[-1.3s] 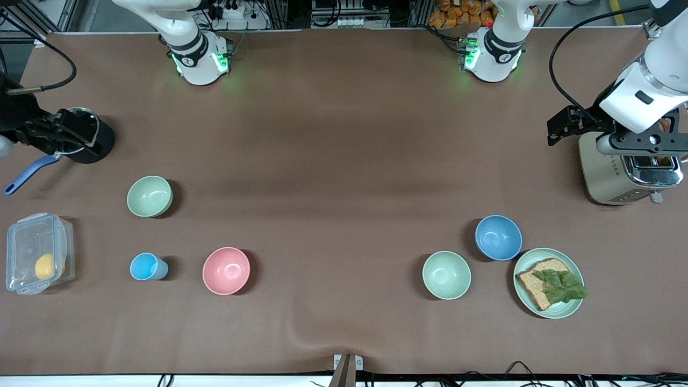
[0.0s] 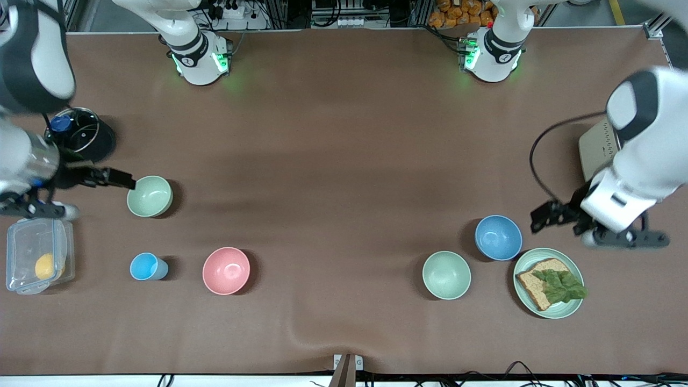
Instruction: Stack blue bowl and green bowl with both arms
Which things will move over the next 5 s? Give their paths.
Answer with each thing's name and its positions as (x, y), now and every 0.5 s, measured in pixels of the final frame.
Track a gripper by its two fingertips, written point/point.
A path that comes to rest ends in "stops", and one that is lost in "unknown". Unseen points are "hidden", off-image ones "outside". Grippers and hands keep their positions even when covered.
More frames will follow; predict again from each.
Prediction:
green bowl: (149, 197) (149, 197) (149, 197) (149, 197) (149, 197) (150, 197) (155, 195) (168, 192) (197, 189) (239, 187) (288, 181)
blue bowl: (498, 238) (498, 238) (498, 238) (498, 238) (498, 238) (498, 238) (498, 238) (497, 238) (503, 245) (514, 259) (501, 259)
robot's left gripper: (533, 231)/(572, 233) (509, 276)/(542, 276) (521, 290)/(552, 289) (503, 260)/(533, 261) (501, 229)/(531, 230) (497, 227)/(526, 228) (496, 239)/(524, 239) (501, 242)/(521, 243) (521, 250)/(523, 250) (533, 258)/(535, 258) (522, 258)/(524, 257)
robot's right gripper: (97, 184)/(133, 186) (99, 187)/(132, 192) (89, 192)/(120, 195) (105, 196)/(133, 196) (109, 198)/(134, 197) (126, 198)/(138, 197) (136, 197)/(137, 197) (148, 192)/(148, 192) (182, 189)/(183, 189) (216, 182)/(217, 182) (274, 171)/(275, 171)

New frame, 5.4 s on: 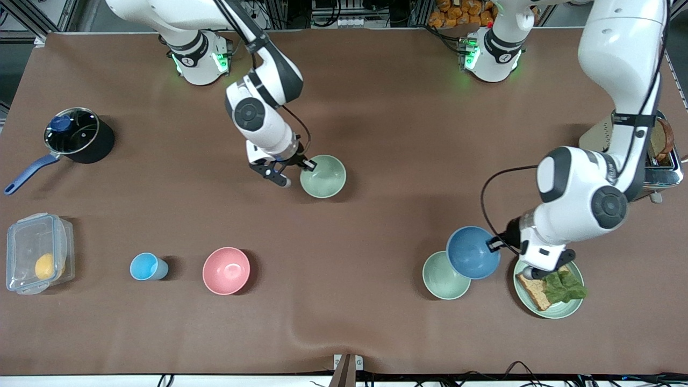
green bowl: (323, 176) (333, 174) (343, 171) stops
blue bowl: (473, 253) (443, 234) (413, 216) (385, 197) (366, 178) (355, 160) (351, 162) (348, 165) (344, 167) stops
robot's left gripper: (487, 243)/(489, 243) (461, 219)/(462, 218) (430, 206)/(431, 205) (403, 190)/(405, 189) (378, 167)/(379, 167) (371, 152)/(373, 151) (370, 155)/(372, 154) (365, 156)/(367, 155) (360, 158)/(362, 158) (351, 169)/(368, 162) (379, 197)/(405, 181)
robot's right gripper: (307, 167)/(308, 168) (320, 162)/(321, 162) (326, 162)/(328, 163) (313, 152)/(329, 168) (299, 153)/(313, 176) (307, 162)/(315, 186) (313, 163)/(319, 187) stops

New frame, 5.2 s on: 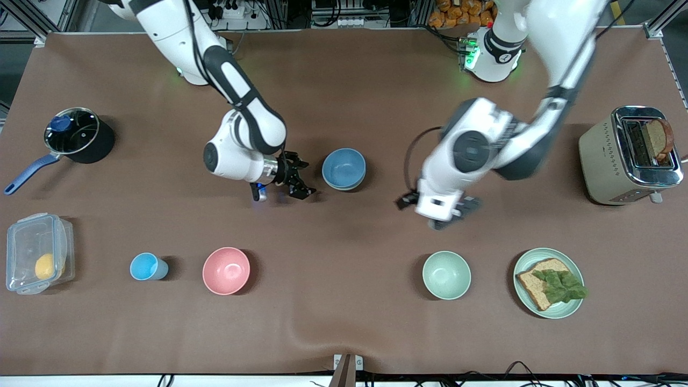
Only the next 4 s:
robot's left gripper: (404, 204)/(431, 188) (500, 224)/(530, 208) (532, 211)/(568, 201) (556, 191)/(595, 181) (563, 160)/(607, 157) (573, 143)/(617, 143) (569, 135)/(615, 137) (554, 132)/(600, 136) (550, 132)/(595, 135)
robot's right gripper: (307, 166)/(314, 190) (267, 162)/(280, 185) (221, 158)/(240, 178) (172, 154)/(196, 176) (135, 152)/(162, 174) (78, 138)/(115, 152) (63, 154)/(107, 150) (64, 147)/(109, 141) (46, 137)/(92, 133)

